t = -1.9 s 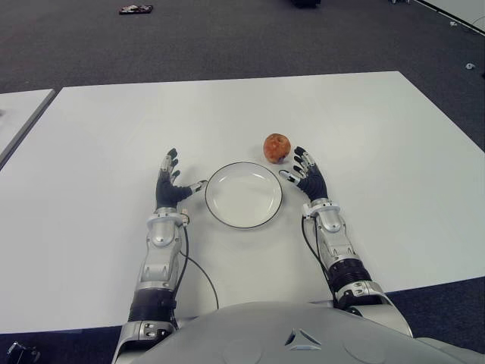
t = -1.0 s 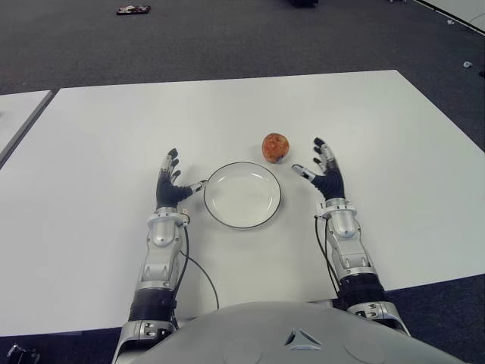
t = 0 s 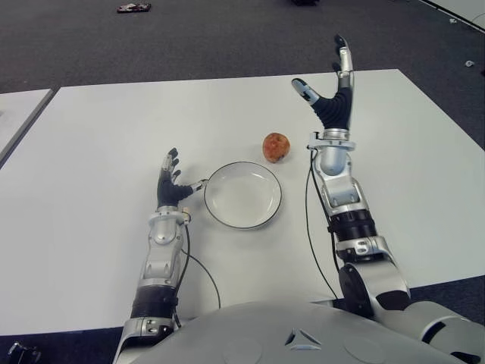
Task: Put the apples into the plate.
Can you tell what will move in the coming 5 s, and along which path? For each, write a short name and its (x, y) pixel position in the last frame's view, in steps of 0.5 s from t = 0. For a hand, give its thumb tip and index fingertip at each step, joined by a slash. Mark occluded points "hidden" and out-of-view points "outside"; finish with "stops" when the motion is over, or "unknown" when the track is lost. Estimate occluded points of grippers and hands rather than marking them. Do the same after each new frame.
right robot hand: (293, 80)/(337, 36) (268, 77)/(299, 36) (242, 96)/(265, 53) (245, 121)/(261, 83) (247, 133)/(263, 95) (252, 140)/(266, 103) (258, 147)/(272, 112) (262, 154)/(276, 120) (265, 160)/(277, 127) (265, 163)/(276, 129) (263, 164)/(273, 130)

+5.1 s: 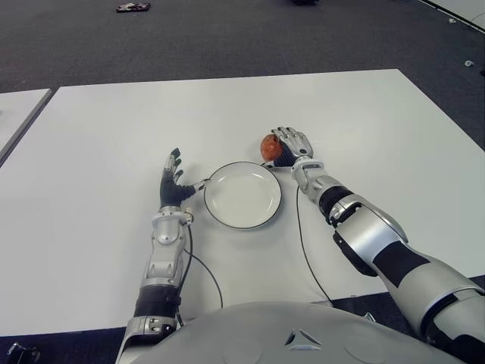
red apple: (274, 149) (271, 149) (269, 149) (266, 150) (264, 150) (263, 151) (263, 151) (264, 151) (271, 118) (271, 91) (264, 74)
right robot hand: (262, 165)/(272, 130) (261, 165)/(269, 131) (260, 165)/(266, 131) (258, 164)/(263, 132) (256, 165)/(259, 134) (255, 165)/(258, 135) (255, 165)/(258, 135) (256, 165)/(261, 135) (259, 132)/(271, 100) (257, 108)/(273, 68) (248, 94)/(266, 46)

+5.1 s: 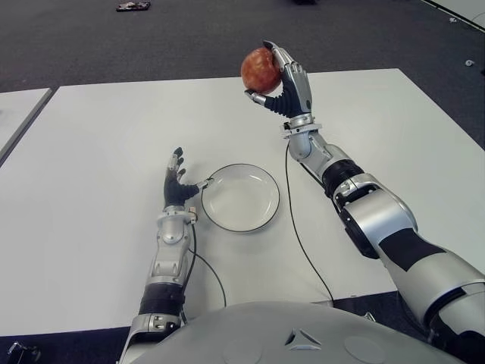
red apple: (262, 71) (246, 102) (239, 140) (236, 174) (236, 189) (236, 194) (237, 193) (238, 191) (239, 187) stops
right robot hand: (246, 92)/(264, 42) (234, 125)/(243, 73) (231, 163)/(229, 115) (234, 198)/(220, 153) (237, 212)/(217, 170) (239, 218)/(217, 175) (239, 217)/(218, 174) (240, 215)/(220, 173) (241, 209)/(222, 169) stops

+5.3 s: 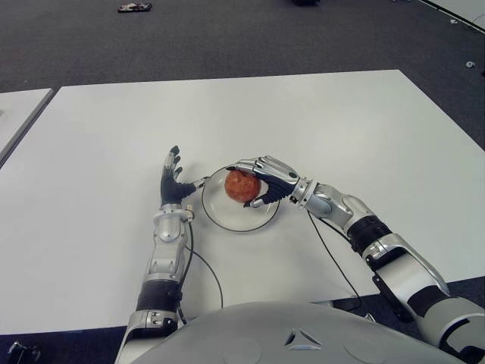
red apple: (242, 185) (244, 185) (246, 188) (247, 196) (247, 199) (247, 199) (246, 196) (237, 193) (229, 190) stops
right robot hand: (244, 206)/(226, 168) (245, 206)/(227, 169) (247, 208)/(228, 173) (252, 215)/(230, 180) (254, 219)/(228, 180) (256, 220)/(227, 180) (255, 213)/(228, 172) (262, 169)/(252, 128) (269, 124)/(275, 83) (274, 104)/(292, 66) (278, 119)/(297, 90)

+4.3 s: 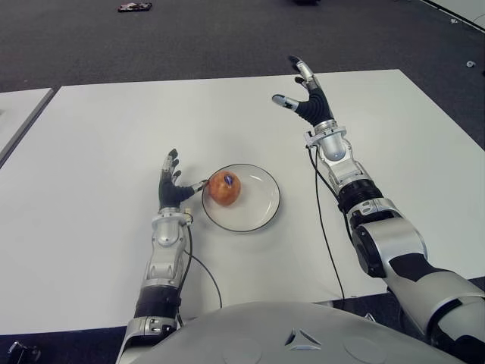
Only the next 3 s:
red apple: (224, 188) (227, 187) (230, 186) (232, 187) (233, 190) (236, 191) (238, 191)
right robot hand: (273, 98)/(289, 57) (277, 113)/(295, 80) (280, 128)/(300, 104) (281, 141)/(302, 122) (278, 151)/(299, 132) (278, 154)/(299, 134) (279, 158)/(299, 136)

